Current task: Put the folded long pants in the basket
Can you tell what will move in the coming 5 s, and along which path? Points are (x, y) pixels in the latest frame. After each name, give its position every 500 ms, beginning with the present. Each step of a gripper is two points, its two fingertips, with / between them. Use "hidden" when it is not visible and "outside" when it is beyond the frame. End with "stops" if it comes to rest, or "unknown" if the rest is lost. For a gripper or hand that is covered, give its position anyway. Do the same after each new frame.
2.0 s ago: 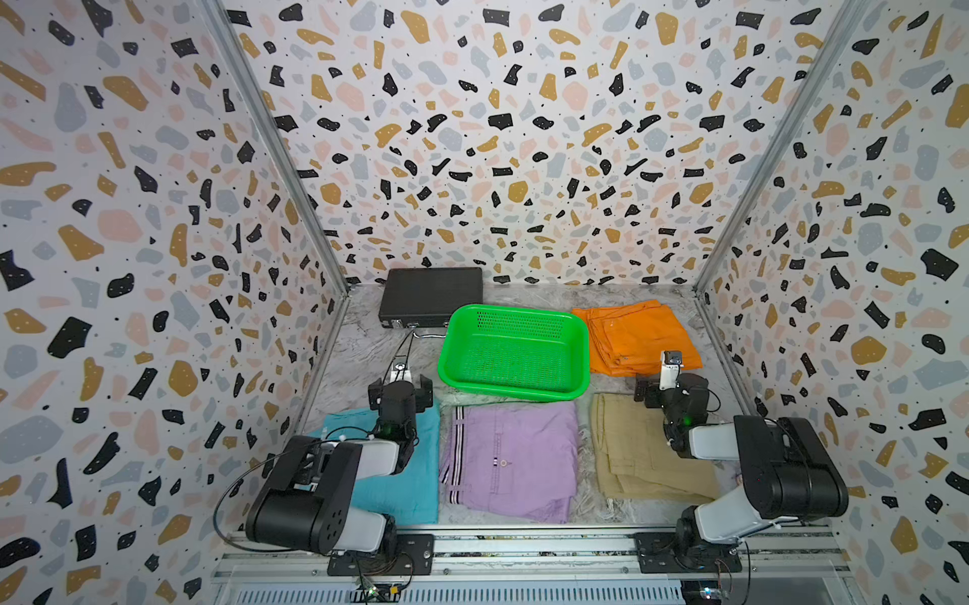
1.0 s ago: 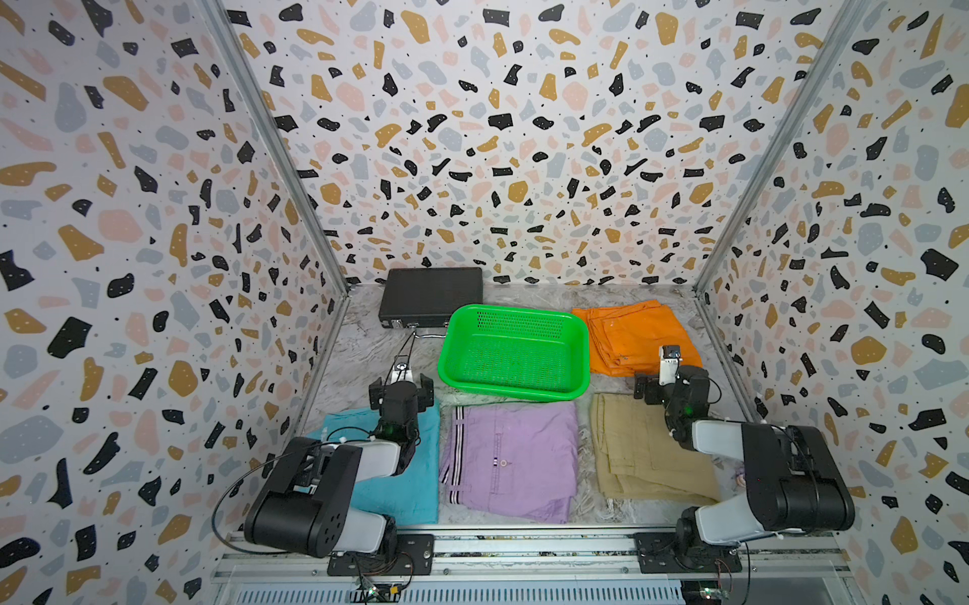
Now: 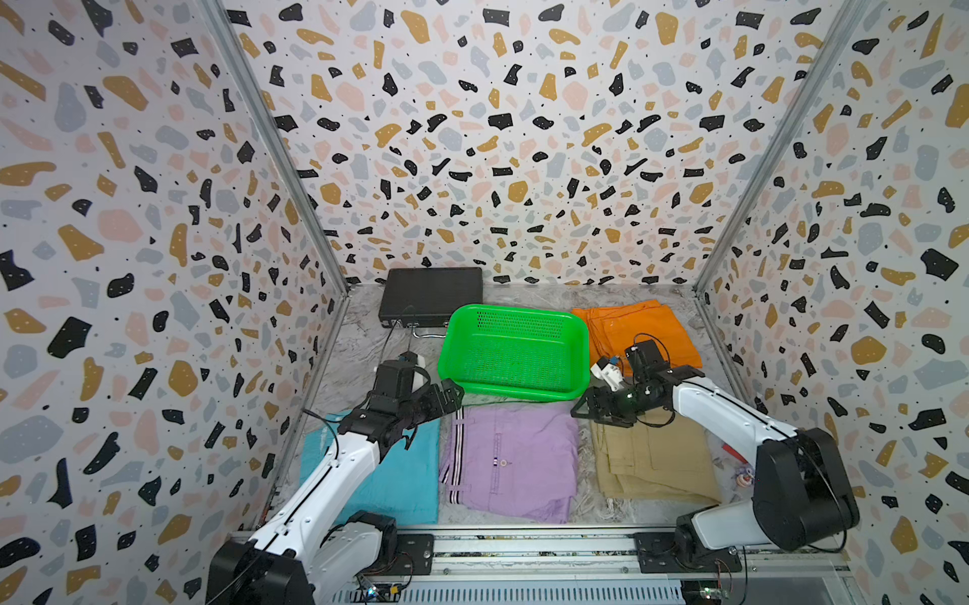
folded purple pants: (510, 460) (511, 458) (517, 450) (529, 443) (537, 443) (533, 443) (524, 435) (513, 363) (508, 337) (507, 346) (508, 350)
left gripper: (447, 380)/(462, 398) (461, 393)/(477, 412) (464, 400)/(478, 421) (476, 412)/(487, 430) (504, 423)/(510, 434) (496, 432)/(499, 440) (488, 426)/(490, 432) (479, 355)/(479, 361) (477, 329)/(477, 334) (481, 338)/(481, 343) (481, 343)/(481, 348)
right gripper: (586, 393)/(572, 414) (571, 423)/(561, 443) (570, 431)/(567, 438) (579, 425)/(577, 431) (581, 426)/(580, 432) (576, 422)/(574, 428) (572, 412)/(571, 418) (554, 344)/(554, 350) (547, 322)/(547, 328) (548, 339)/(548, 345) (549, 339)/(547, 347)

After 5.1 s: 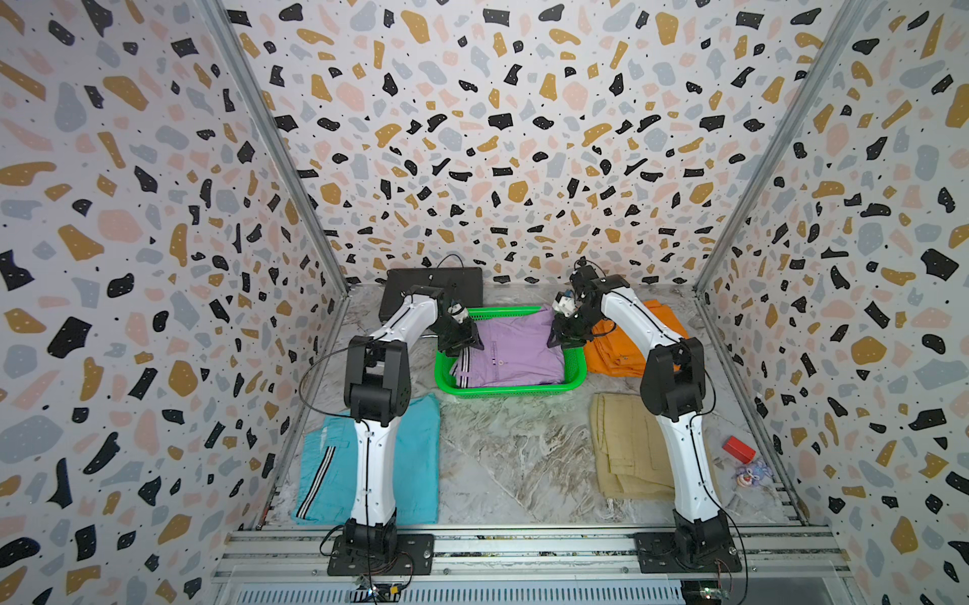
left gripper: (481, 343)/(481, 349) (480, 307)/(486, 316) (490, 307)/(497, 322) (492, 308)/(498, 323) (461, 329)/(471, 347) (423, 354)/(437, 376) (392, 373)/(410, 399) stops
right gripper: (550, 339)/(547, 346) (568, 298)/(562, 312) (550, 302)/(545, 318) (541, 309)/(536, 328) (505, 344)/(503, 366) (463, 388)/(463, 412) (433, 421)/(437, 448) (456, 415)/(464, 442) (480, 410)/(491, 435) (438, 414)/(445, 440) (429, 440)/(434, 451)

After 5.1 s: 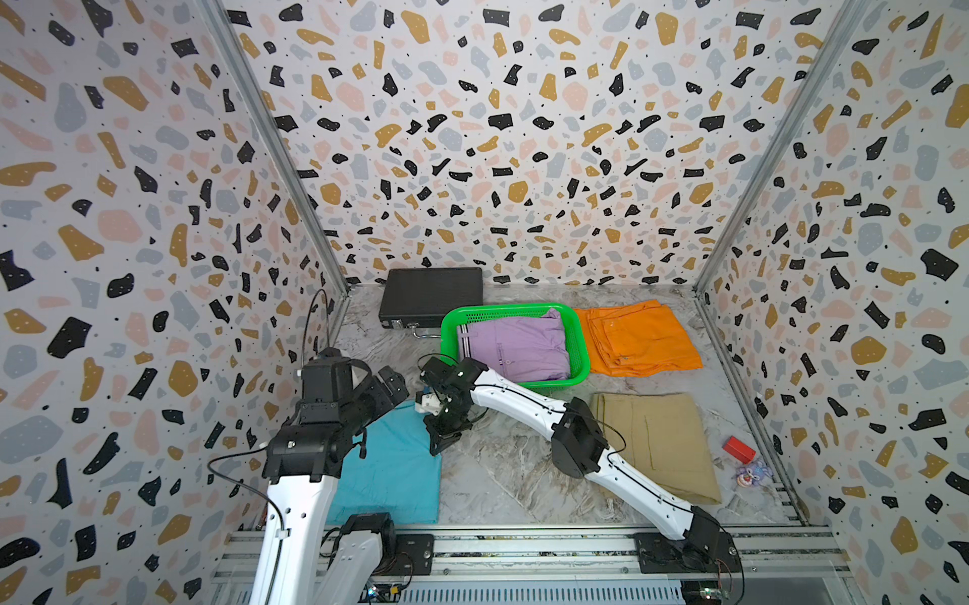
folded turquoise pants: (372, 466) (459, 458) (490, 454) (512, 450) (514, 412) (513, 366) (513, 336) (515, 336) (516, 333) (516, 330) (516, 344)
left gripper: (388, 368)/(407, 396) (395, 380)/(415, 405) (431, 402)/(442, 419) (466, 424)/(469, 430) (465, 394)/(467, 400) (463, 351)/(465, 357) (466, 322)/(468, 328) (475, 323)/(476, 329) (474, 323)/(475, 329) (474, 318)/(476, 325) (478, 329)/(481, 336)
right gripper: (430, 446)/(434, 454) (509, 433)/(513, 439) (533, 428)/(537, 434) (549, 422)/(552, 428) (550, 386)/(552, 392) (551, 340)/(550, 346) (552, 313)/(550, 319) (552, 320)/(551, 326) (552, 319)/(552, 325) (553, 314)/(553, 320) (554, 339)/(554, 345)

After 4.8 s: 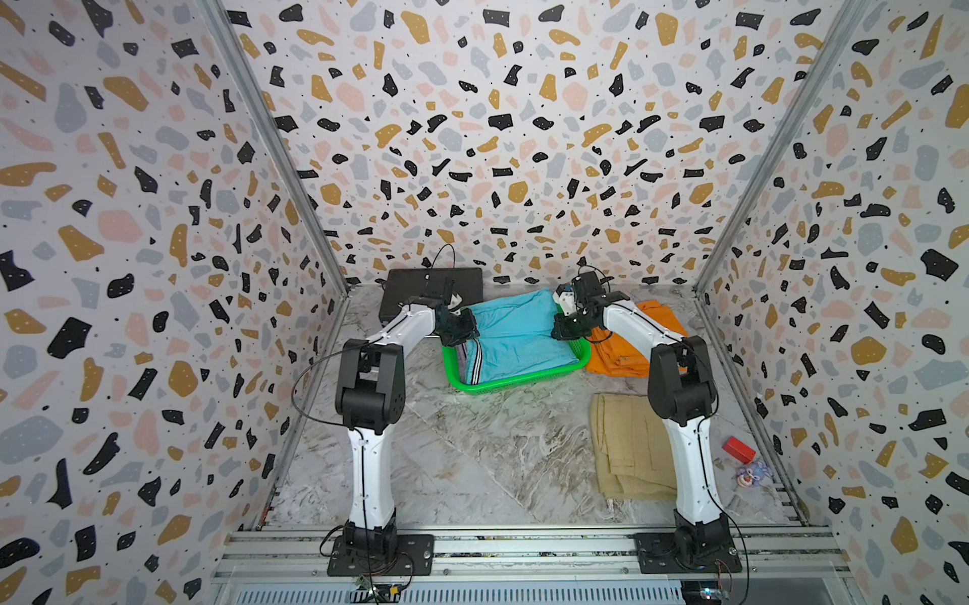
left gripper: (475, 328)/(477, 334) (483, 331)/(486, 339) (460, 304)/(466, 315) (476, 307)/(483, 316) (481, 306)/(489, 318) (488, 297)/(502, 316) (517, 401)/(531, 425) (560, 413)/(574, 438) (581, 404)/(594, 430) (606, 408)/(621, 435) (600, 404)/(612, 428)
right gripper: (553, 330)/(553, 336) (557, 352)/(556, 360) (575, 324)/(572, 337) (548, 318)/(551, 334) (546, 323)/(549, 342) (575, 303)/(578, 322) (636, 319)/(627, 343) (649, 298)/(637, 324) (644, 292)/(630, 316) (642, 306)/(628, 330) (633, 322)/(621, 346)

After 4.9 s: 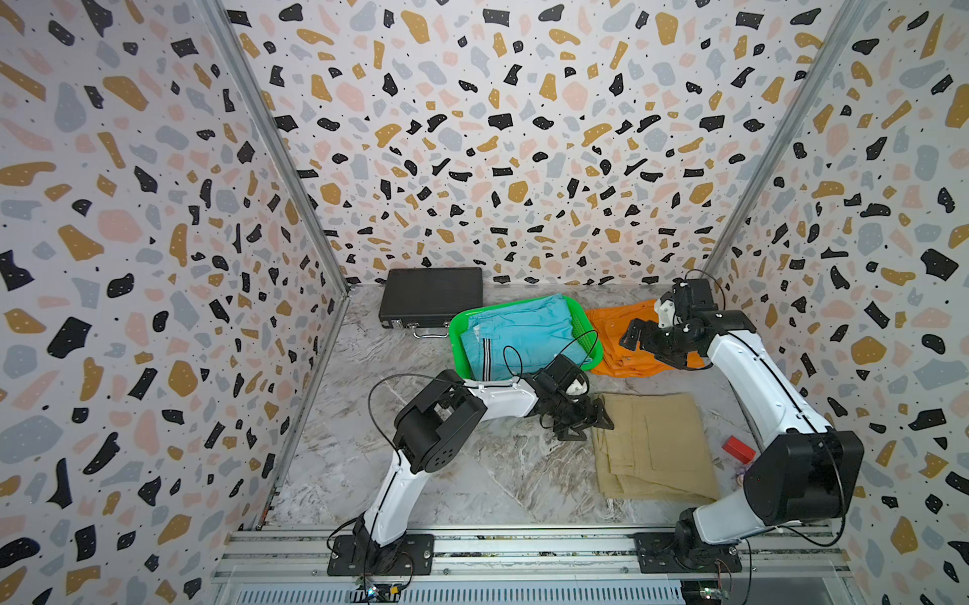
folded khaki pants: (654, 446) (656, 446) (578, 455) (572, 458) (572, 458) (575, 448) (577, 397) (555, 339) (538, 335) stops
left gripper: (600, 401)/(613, 427) (603, 428)/(607, 436) (533, 431)/(536, 437) (524, 440)/(527, 448) (522, 440)/(525, 447) (524, 429)/(527, 437) (526, 383)/(529, 390) (508, 332)/(509, 338) (492, 325)/(494, 330) stops
right gripper: (633, 321)/(621, 345) (637, 328)/(625, 352) (637, 343)/(622, 366) (606, 433)/(633, 460) (604, 443)/(621, 455) (609, 431)/(612, 437) (612, 377)/(613, 383) (589, 319)/(589, 325) (565, 317)/(565, 323) stops

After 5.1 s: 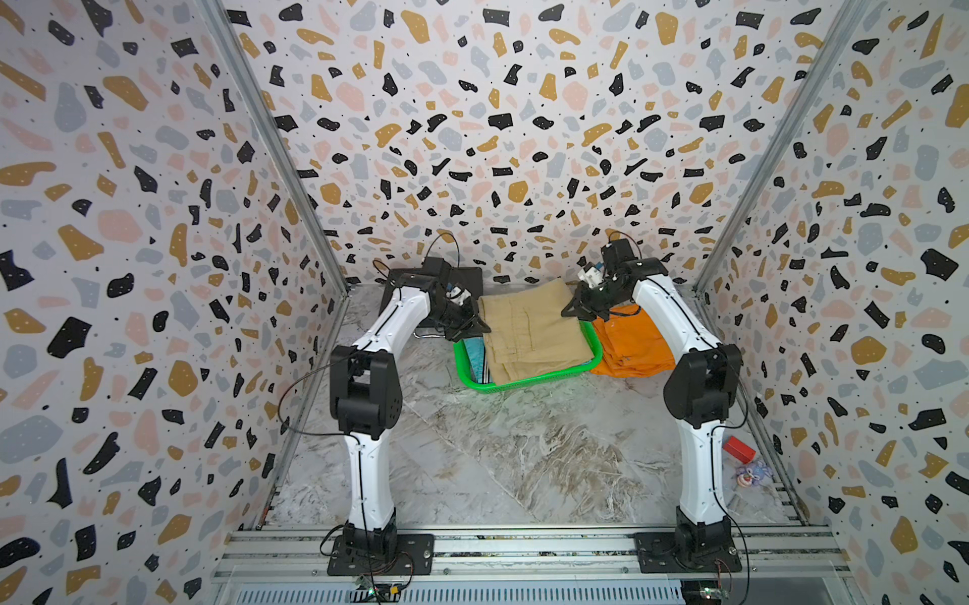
folded turquoise pants: (524, 342) (524, 342) (524, 342) (524, 342) (524, 342) (524, 342) (522, 339) (514, 344) (505, 347) stops
folded khaki pants: (536, 333) (531, 339) (530, 340) (530, 340) (530, 341) (530, 344) (529, 342) (519, 347) (507, 350) stops
green plastic basket: (525, 343) (525, 343) (525, 343) (525, 343) (525, 343) (525, 343) (523, 341) (517, 345) (504, 349) stops
left gripper: (489, 327)/(491, 331) (485, 339)/(487, 345) (487, 318)/(493, 327) (502, 347)/(509, 360) (502, 320)/(500, 332) (496, 319)/(491, 331) (495, 319)/(490, 331) (493, 314)/(485, 326) (479, 311)/(471, 323) (466, 286)/(450, 314) (478, 342)/(456, 369)
right gripper: (562, 310)/(562, 316) (559, 326)/(559, 332) (572, 307)/(578, 316) (553, 350)/(568, 356) (550, 318)/(564, 326) (543, 314)/(557, 322) (544, 321)/(557, 328) (544, 343)/(558, 351) (530, 345)/(544, 352) (607, 317)/(629, 341) (633, 366)/(659, 411)

